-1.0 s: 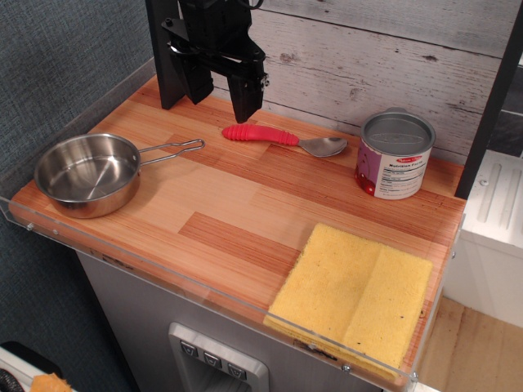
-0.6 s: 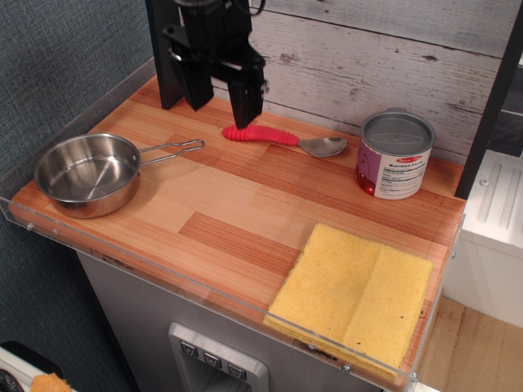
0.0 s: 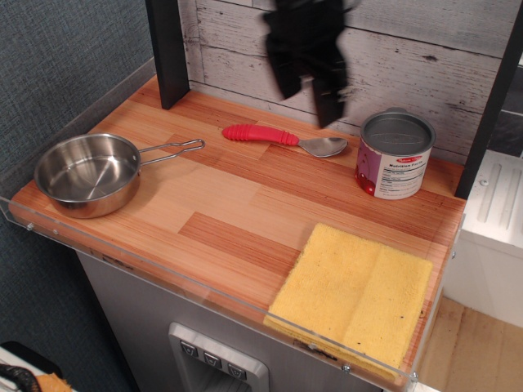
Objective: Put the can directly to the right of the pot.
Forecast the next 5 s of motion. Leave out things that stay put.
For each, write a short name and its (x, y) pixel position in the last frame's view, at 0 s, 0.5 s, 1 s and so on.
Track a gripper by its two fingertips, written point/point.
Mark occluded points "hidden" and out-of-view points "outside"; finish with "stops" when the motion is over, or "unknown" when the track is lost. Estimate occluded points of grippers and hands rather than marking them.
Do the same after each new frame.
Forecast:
purple and white can: (395, 154) (395, 154) (395, 154) (395, 154) (394, 155) (382, 157) (364, 162) (330, 168) (290, 176) (250, 184) (211, 193)
black robot gripper: (288, 97)/(326, 126) (380, 97)/(408, 132) (422, 101)/(443, 137) (435, 114)/(453, 149) (430, 122)/(450, 157) (415, 121)/(441, 157) (391, 131)/(417, 167) (359, 142)/(381, 178) (318, 145)/(340, 180) (278, 156)/(300, 192) (241, 169)/(261, 207)

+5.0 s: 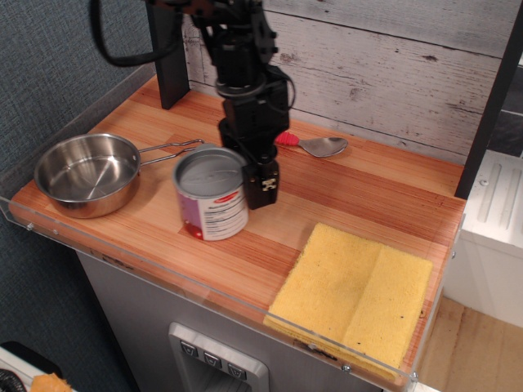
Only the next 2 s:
purple and white can: (211, 193) (178, 200) (168, 206) stops
black robot gripper: (241, 169)/(261, 207) (207, 170)/(228, 208) (195, 167)/(218, 205) (212, 133)/(246, 163) (229, 98)/(273, 121)

